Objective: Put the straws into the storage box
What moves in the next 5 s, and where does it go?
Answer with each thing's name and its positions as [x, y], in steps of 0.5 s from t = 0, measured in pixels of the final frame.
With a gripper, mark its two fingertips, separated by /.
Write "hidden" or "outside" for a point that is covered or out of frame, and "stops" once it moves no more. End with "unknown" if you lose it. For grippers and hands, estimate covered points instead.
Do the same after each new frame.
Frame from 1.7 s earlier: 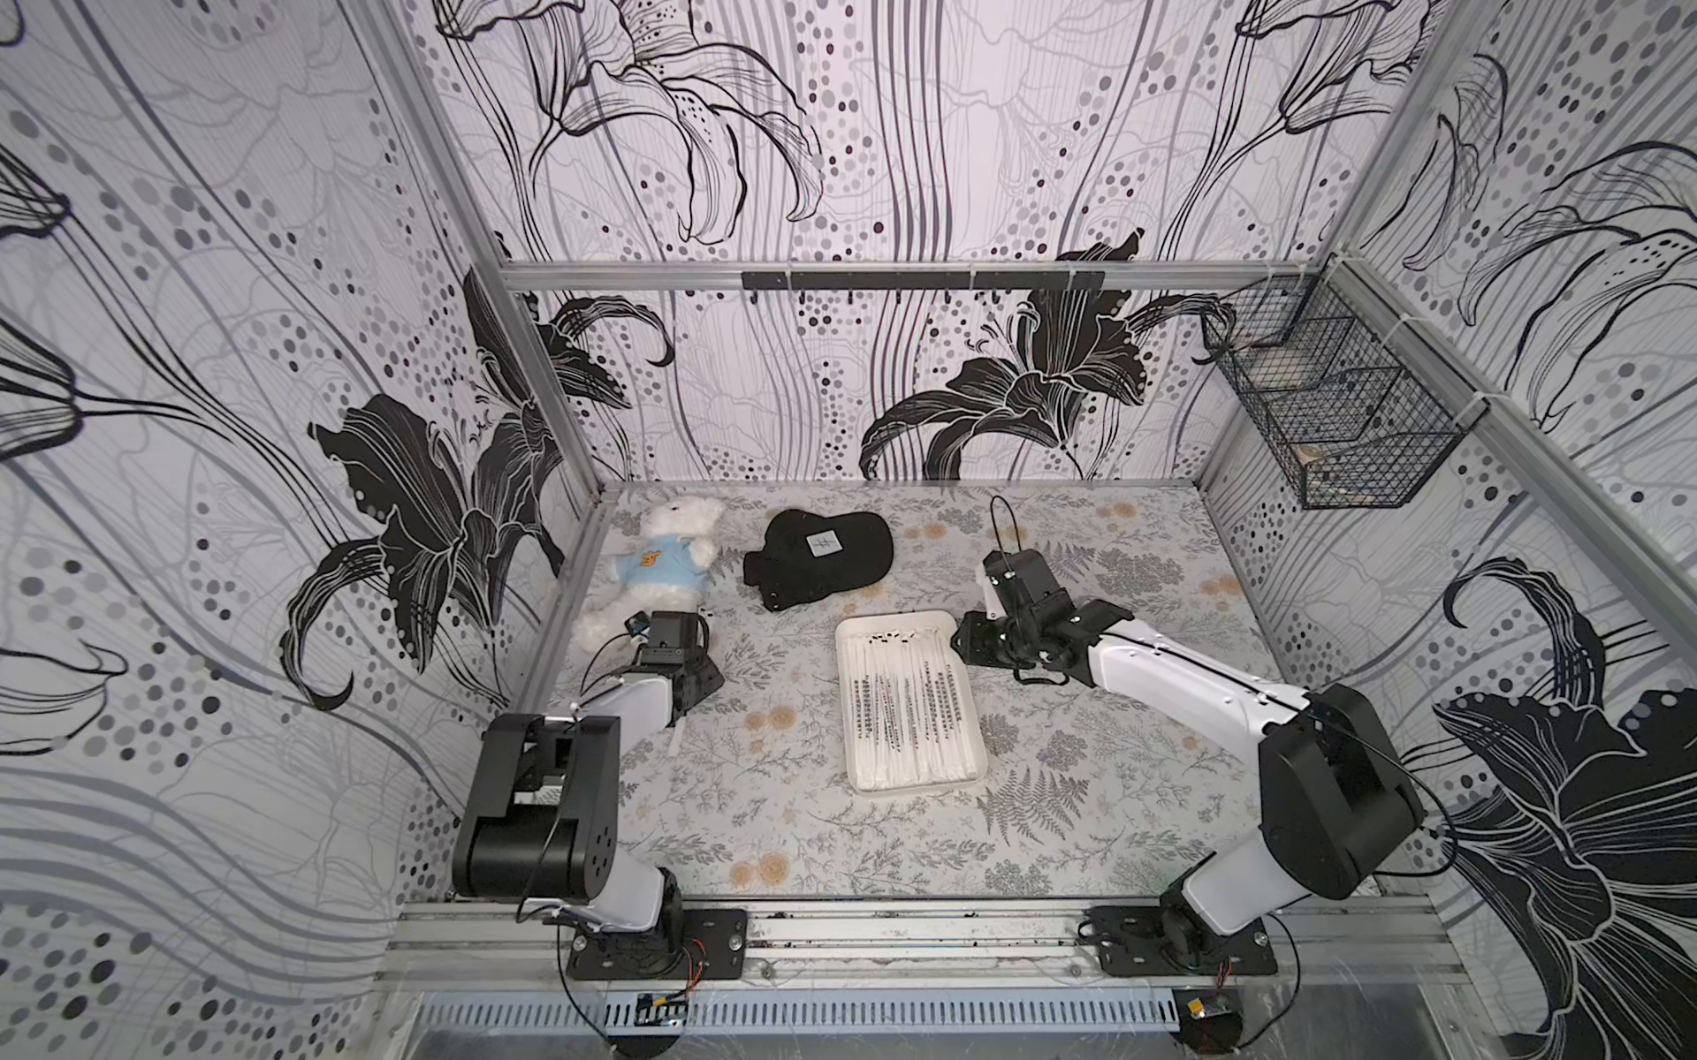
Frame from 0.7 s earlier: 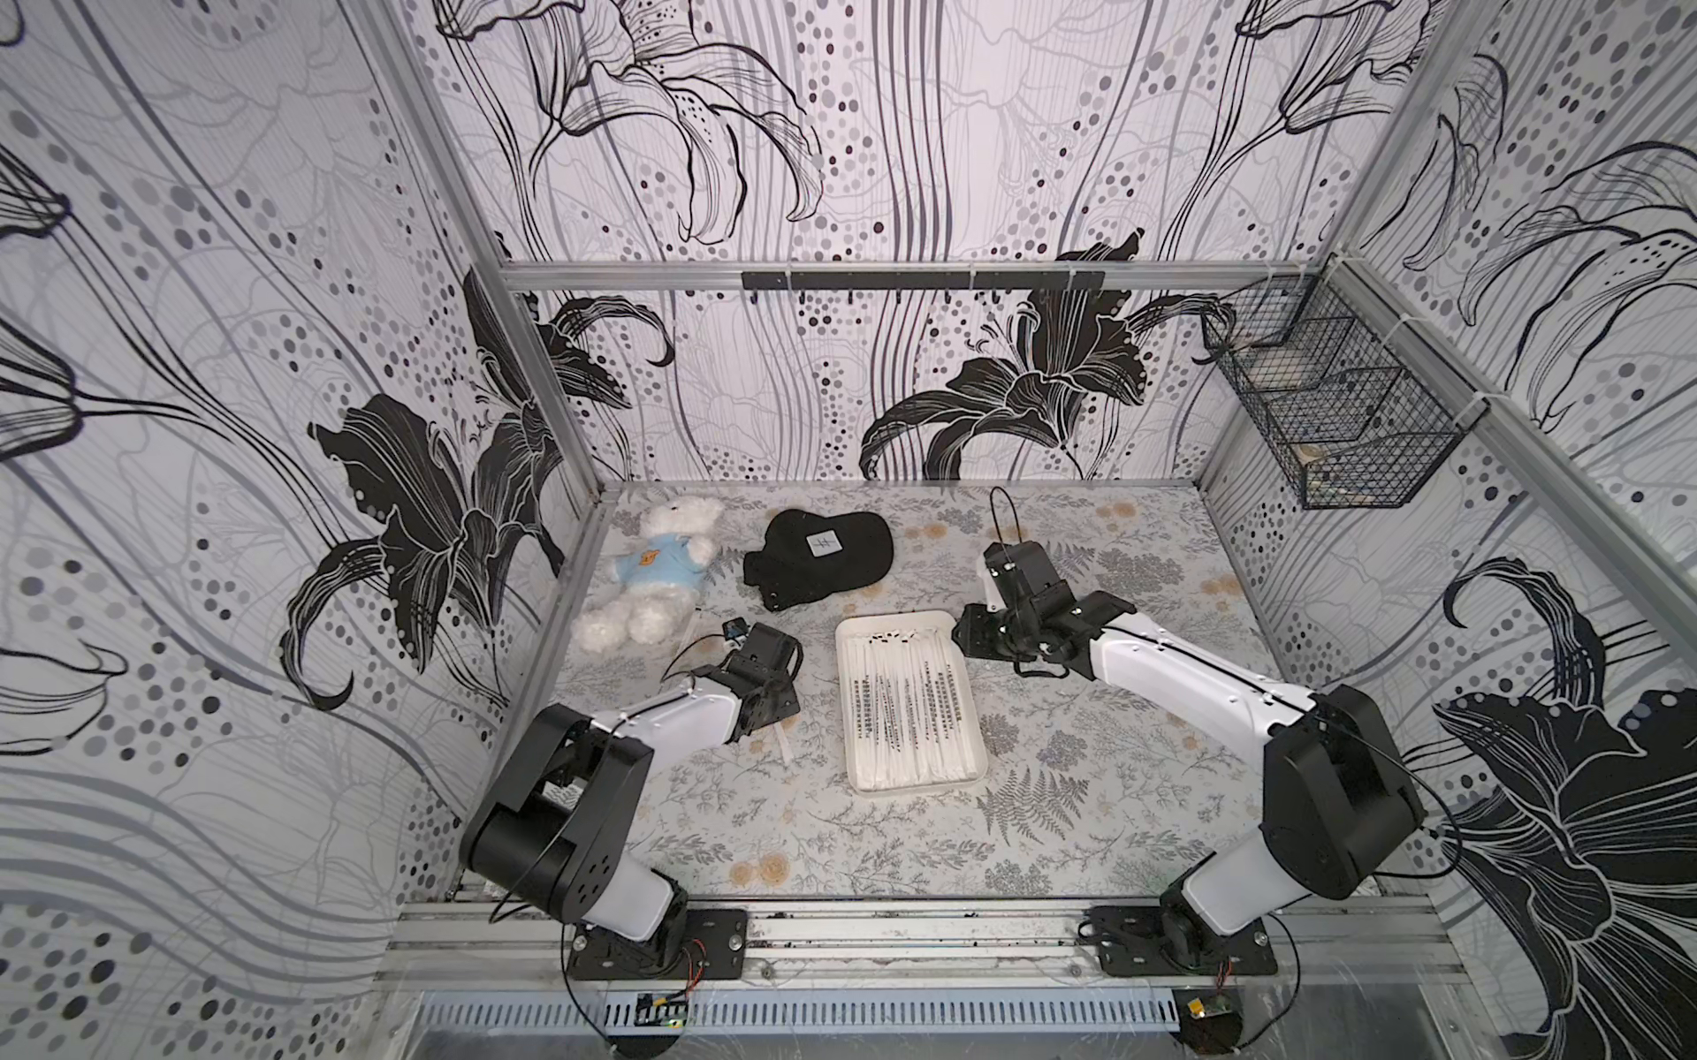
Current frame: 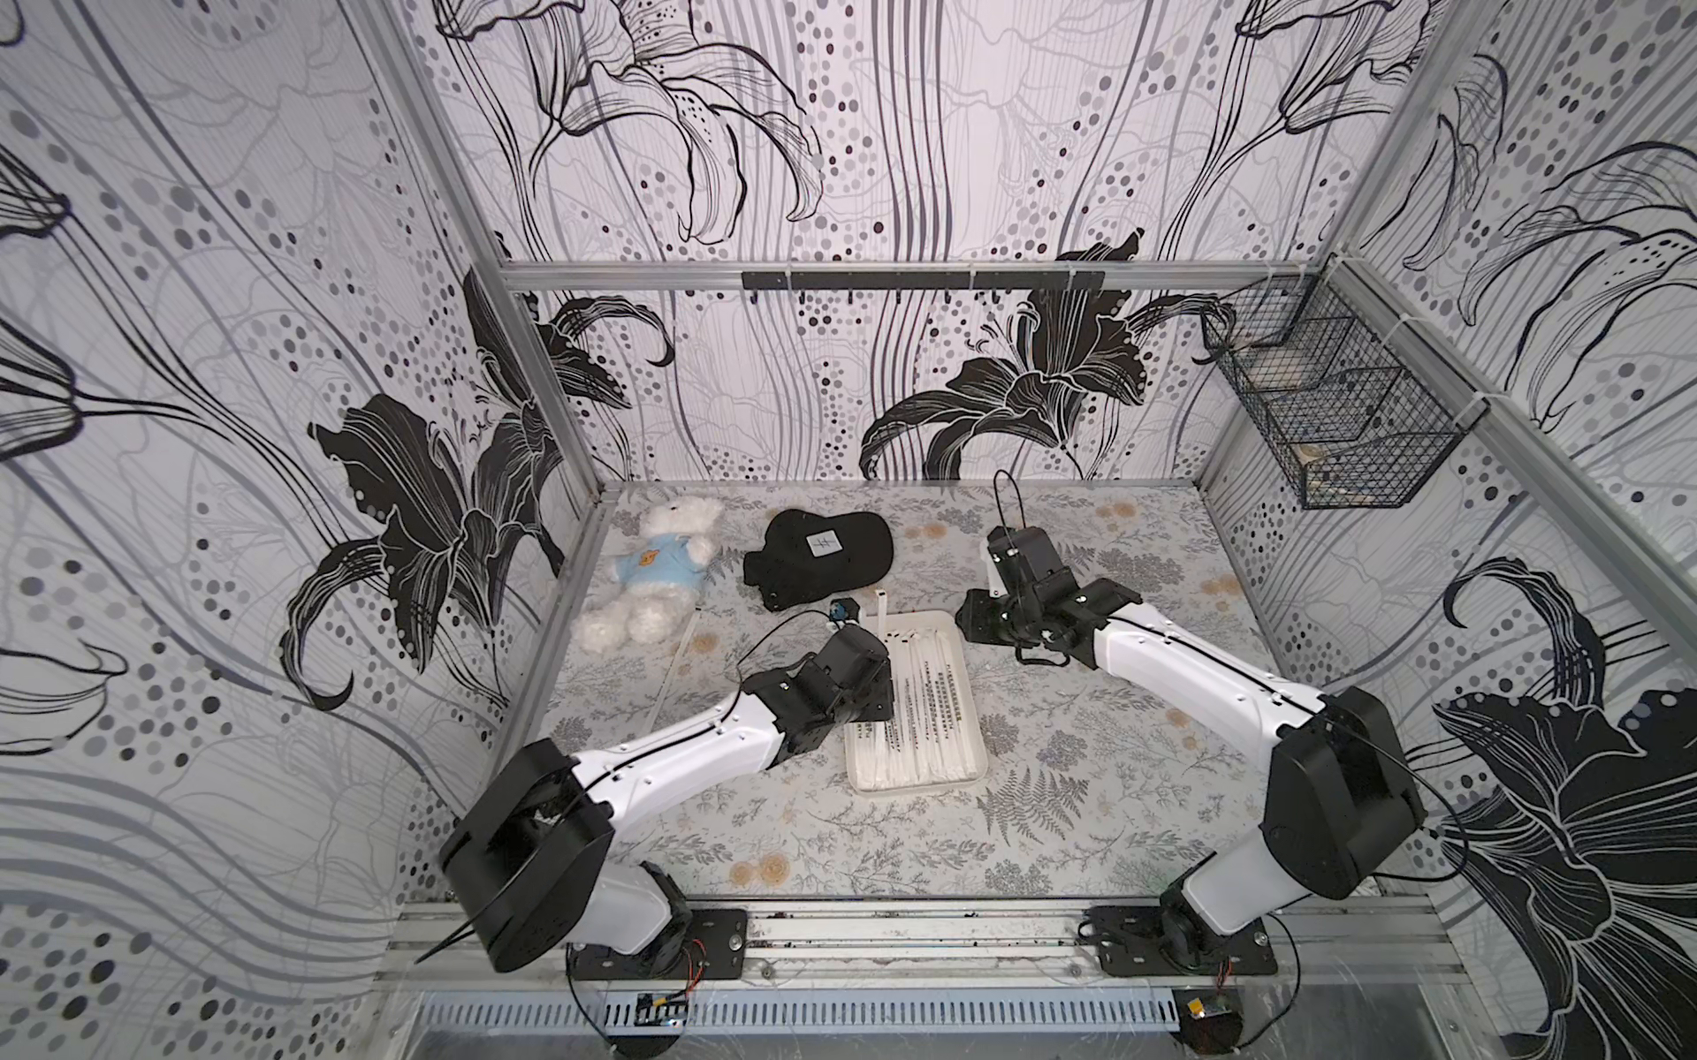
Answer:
white paper-wrapped straw: [886, 670] [895, 685] [904, 700] stops
robot's left gripper: [876, 683]/[878, 683] [908, 707]/[912, 706] [889, 692]/[921, 687] [702, 667]/[734, 646] [648, 690]/[679, 665] [655, 674]/[682, 651] [676, 683]/[701, 661] [703, 696]/[714, 686] [737, 696]/[739, 695] [800, 714]/[802, 714] [801, 721]/[817, 715]
robot's right gripper: [957, 619]/[974, 621] [960, 619]/[976, 621] [960, 619]/[976, 620] [958, 620]/[975, 621] [960, 623]/[975, 625] [960, 625]/[976, 626] [960, 624]/[976, 626] [953, 625]/[980, 627] [934, 636]/[959, 640] [917, 641]/[930, 642] [913, 643]/[926, 644]

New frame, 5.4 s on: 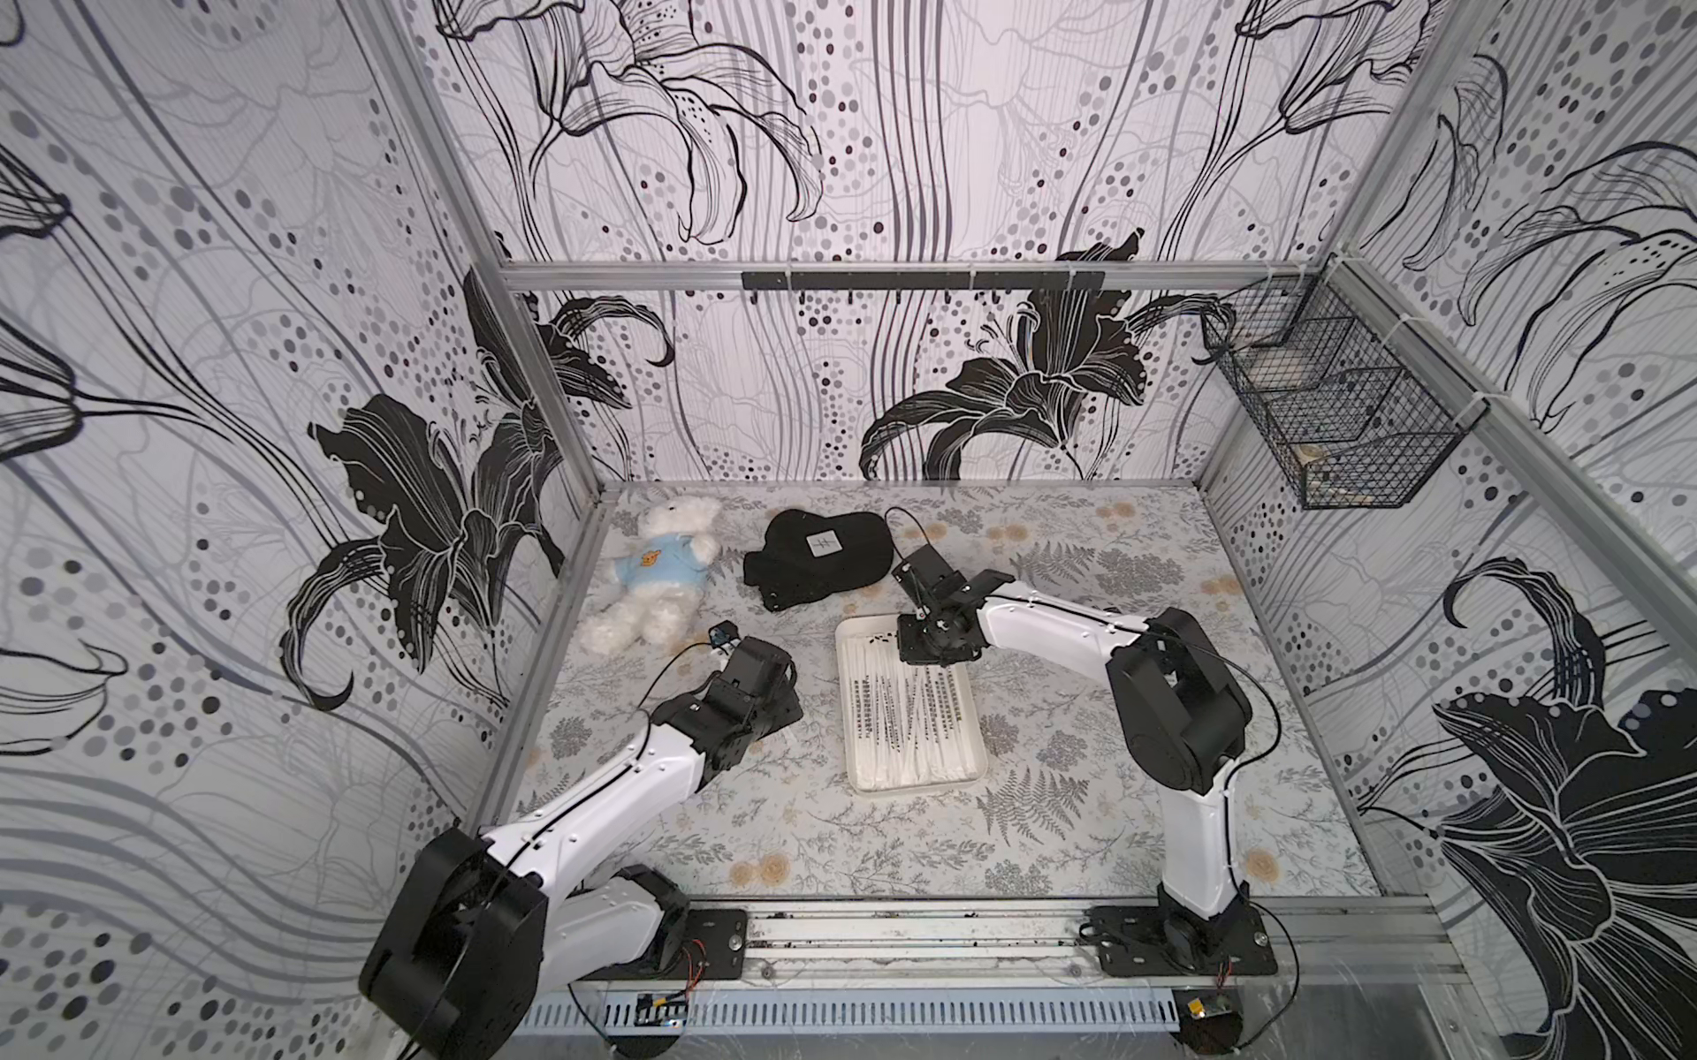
white paper-wrapped straw: [780, 710] [780, 710] [780, 710] [780, 710] [782, 709] [811, 697] [879, 667] [885, 703] stops
robot's left gripper: [768, 704]/[790, 694] [745, 694]/[776, 677] [745, 697]/[778, 679] [760, 688]/[774, 682] [767, 690]/[770, 688] [793, 692]/[795, 692] [870, 679]/[872, 679] [857, 720]/[859, 720] [852, 685]/[881, 684] [724, 627]/[792, 614] [630, 652]/[695, 626]
robot's right gripper: [911, 651]/[922, 651] [904, 652]/[910, 652] [888, 649]/[900, 648] [894, 640]/[906, 640] [897, 635]/[909, 635] [911, 622]/[923, 622] [917, 623]/[929, 623] [925, 621]/[937, 622] [956, 613]/[970, 614] [1064, 601]/[1112, 605] [1137, 634]/[1182, 643]

